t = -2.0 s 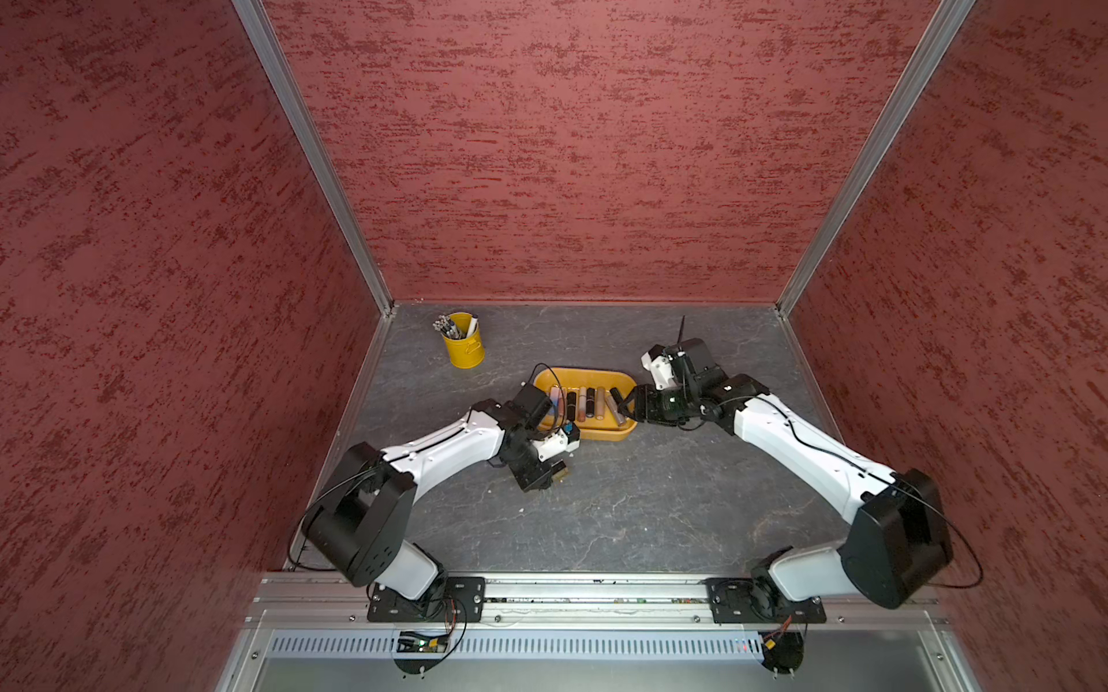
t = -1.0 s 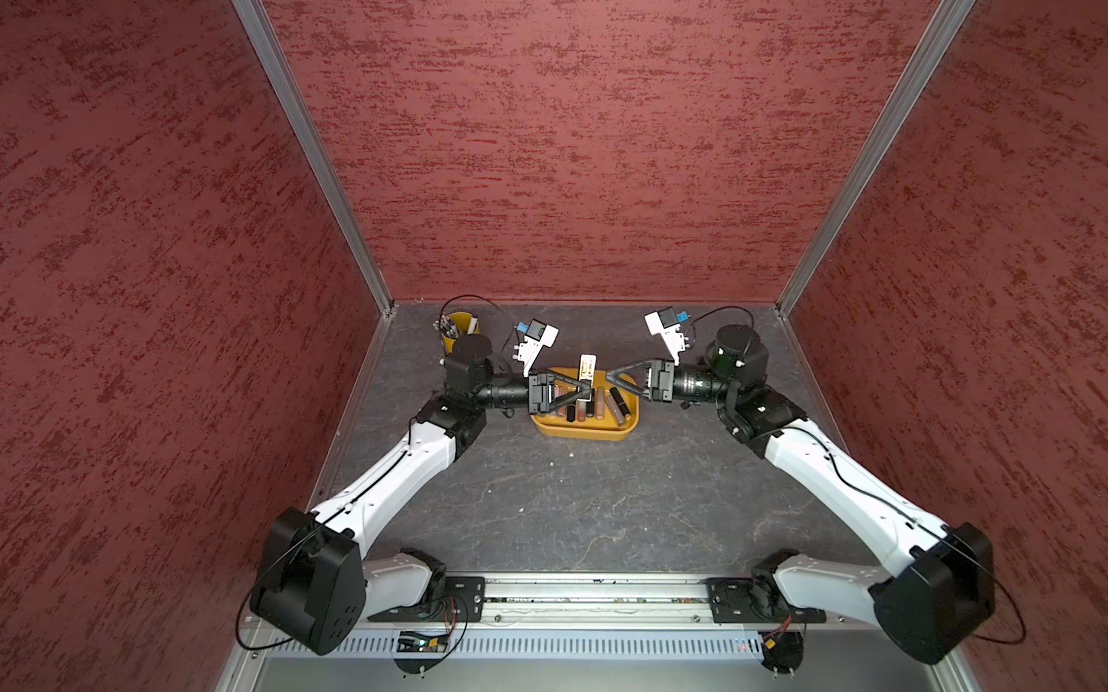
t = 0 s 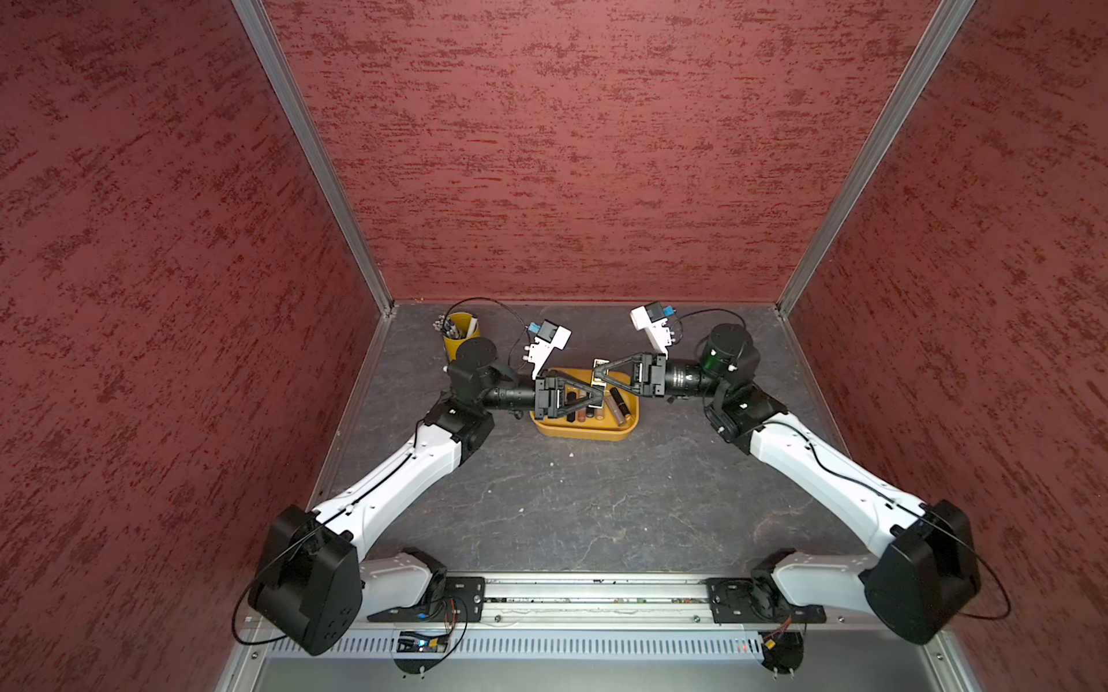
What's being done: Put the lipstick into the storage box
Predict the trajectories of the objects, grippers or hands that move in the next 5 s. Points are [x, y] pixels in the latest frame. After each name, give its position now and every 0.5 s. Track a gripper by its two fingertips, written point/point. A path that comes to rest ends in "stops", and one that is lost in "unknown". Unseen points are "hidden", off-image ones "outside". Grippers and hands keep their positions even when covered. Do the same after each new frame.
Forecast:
small lipstick tube: [599, 381] [597, 381] [603, 381] [612, 387] [613, 400] [609, 410] stops
robot's left gripper: [601, 393]/[602, 396] [599, 389]/[602, 400] [561, 375]/[586, 394] [532, 397]/[572, 422] [528, 424]/[565, 449] [527, 435]/[563, 460] [532, 437]/[567, 463] [540, 433]/[574, 460] stops
robot's right gripper: [595, 370]/[595, 371] [594, 370]/[594, 371] [598, 357]/[603, 357] [612, 372]/[620, 372] [606, 388]/[614, 387] [600, 402]/[608, 400] [603, 404]/[611, 403] [604, 397]/[612, 396] [601, 396]/[613, 396] [599, 394]/[617, 395] [593, 390]/[615, 392]

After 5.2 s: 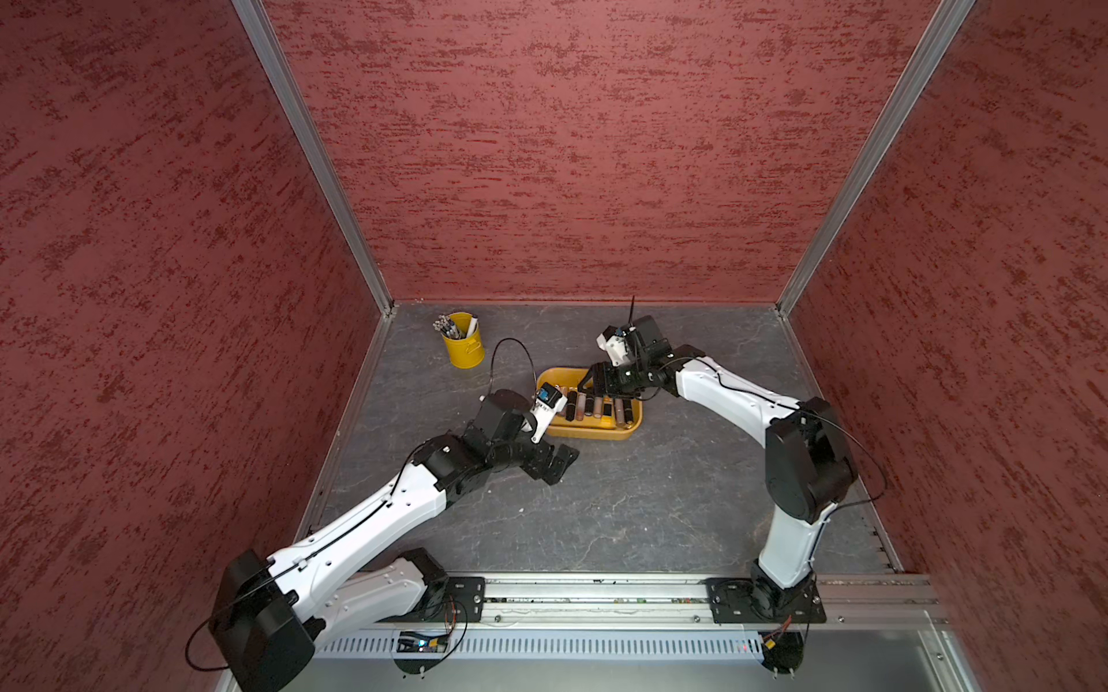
robot's left gripper: [542, 428]/[577, 455] [529, 414]/[567, 432] [495, 409]/[537, 416] [437, 411]/[484, 406] [408, 419]/[452, 405] [405, 407]/[449, 395] [418, 398]/[458, 390] [434, 390]/[473, 389] stops
robot's right gripper: [579, 388]/[598, 390] [579, 404]/[602, 395] [603, 415]/[625, 387] [647, 402]/[685, 384] [679, 389]/[721, 382] [694, 392]/[735, 390] [696, 386]/[737, 384] stops

